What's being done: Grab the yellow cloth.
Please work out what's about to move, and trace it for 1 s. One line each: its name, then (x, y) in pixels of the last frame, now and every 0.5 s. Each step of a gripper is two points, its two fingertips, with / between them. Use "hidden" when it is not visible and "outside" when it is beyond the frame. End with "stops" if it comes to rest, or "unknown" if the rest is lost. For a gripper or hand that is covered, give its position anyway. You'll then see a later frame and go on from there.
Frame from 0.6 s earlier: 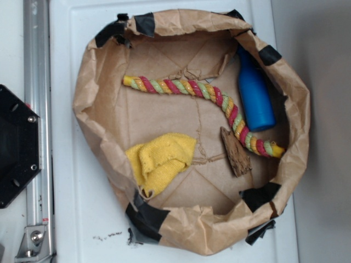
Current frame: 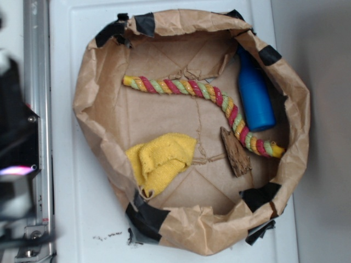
black robot gripper: outside (156, 96)/(211, 82) (140, 114)/(196, 111)

